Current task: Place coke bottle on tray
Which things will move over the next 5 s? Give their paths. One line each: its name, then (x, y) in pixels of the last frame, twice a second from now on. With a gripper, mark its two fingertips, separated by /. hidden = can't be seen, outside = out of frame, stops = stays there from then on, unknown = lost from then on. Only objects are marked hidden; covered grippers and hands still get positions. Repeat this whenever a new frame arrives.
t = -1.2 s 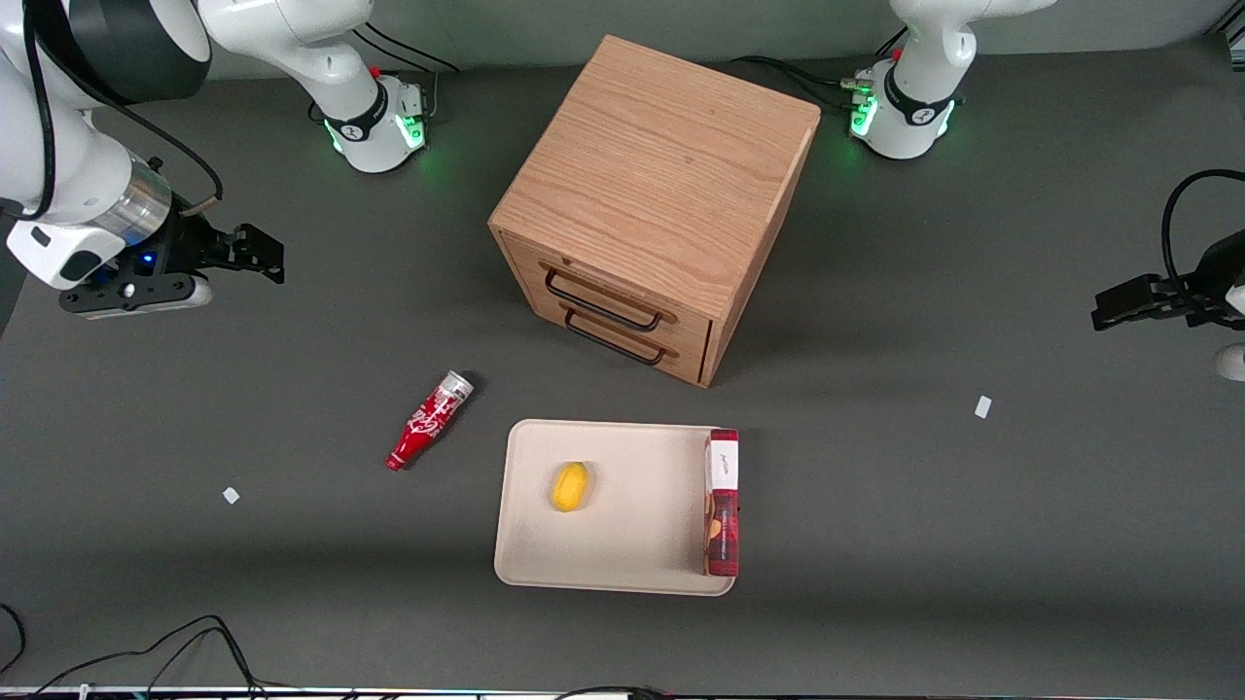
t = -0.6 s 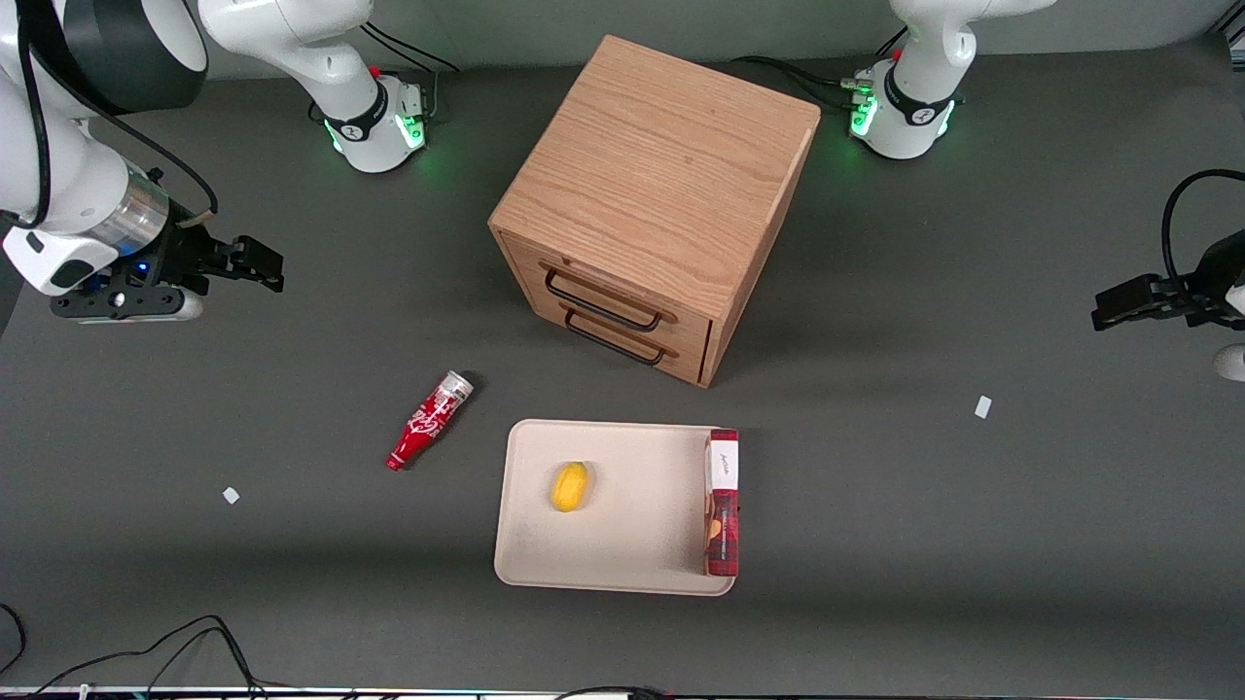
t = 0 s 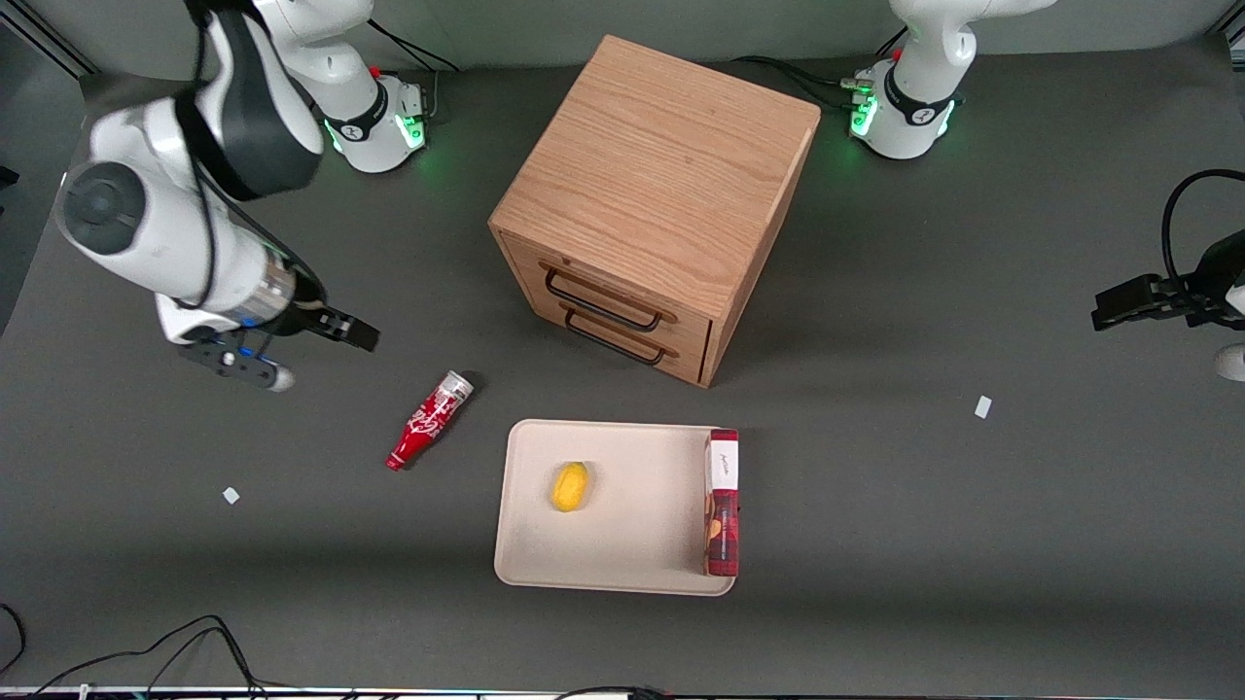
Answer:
red coke bottle: (430, 418) (430, 418) (430, 418) (430, 418) (430, 418) (430, 418) (430, 418) (419, 418) (379, 395) (341, 374) (316, 366)
gripper: (315, 324)/(371, 344) (369, 353)/(415, 377) (397, 383)/(437, 410) (414, 391)/(452, 418) (419, 395)/(456, 422) (420, 396)/(456, 422) (429, 405)/(449, 421) (427, 408)/(447, 424) (377, 379)/(401, 397) (313, 323)/(346, 338) (298, 334)/(336, 344)

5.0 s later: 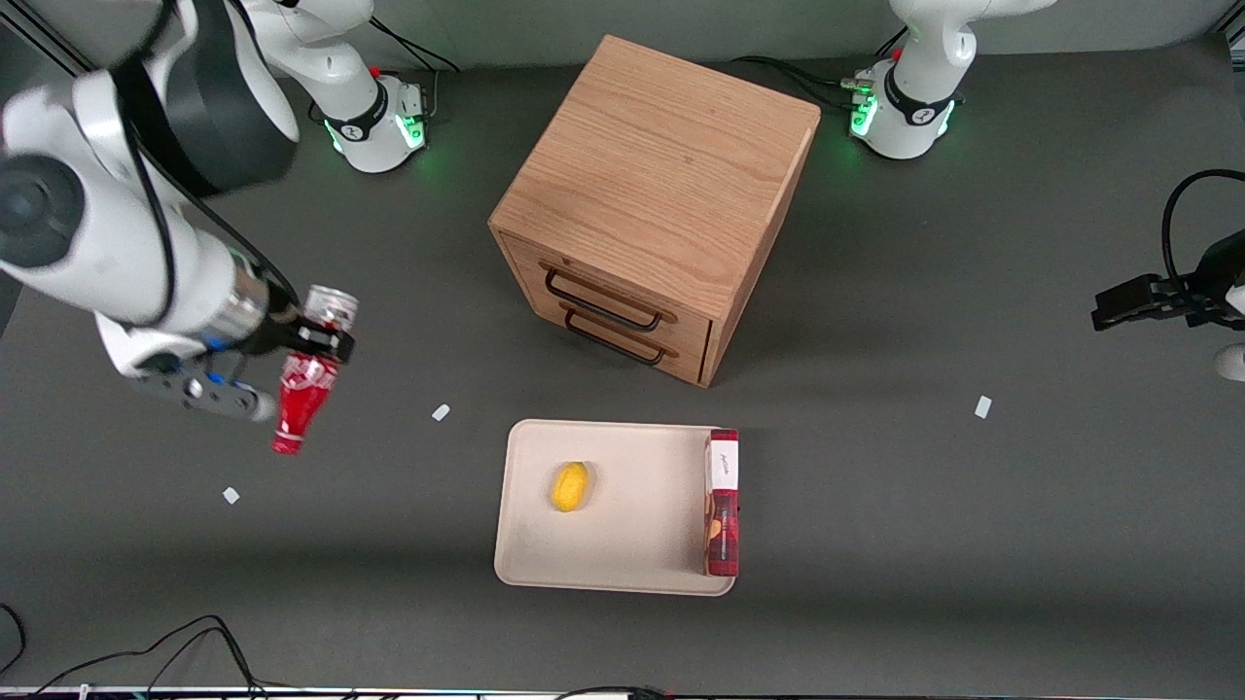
red coke bottle: (313, 366) (443, 463) (497, 485) (517, 496) (523, 500) stops
gripper: (305, 344)/(344, 354) (435, 442)/(470, 450) (488, 472)/(519, 478) (507, 479)/(537, 482) (512, 488)/(541, 490) (497, 490)/(548, 494) (496, 490)/(548, 494) (488, 486)/(543, 490) (445, 436)/(505, 442) (331, 339)/(397, 342) (250, 273)/(320, 265)

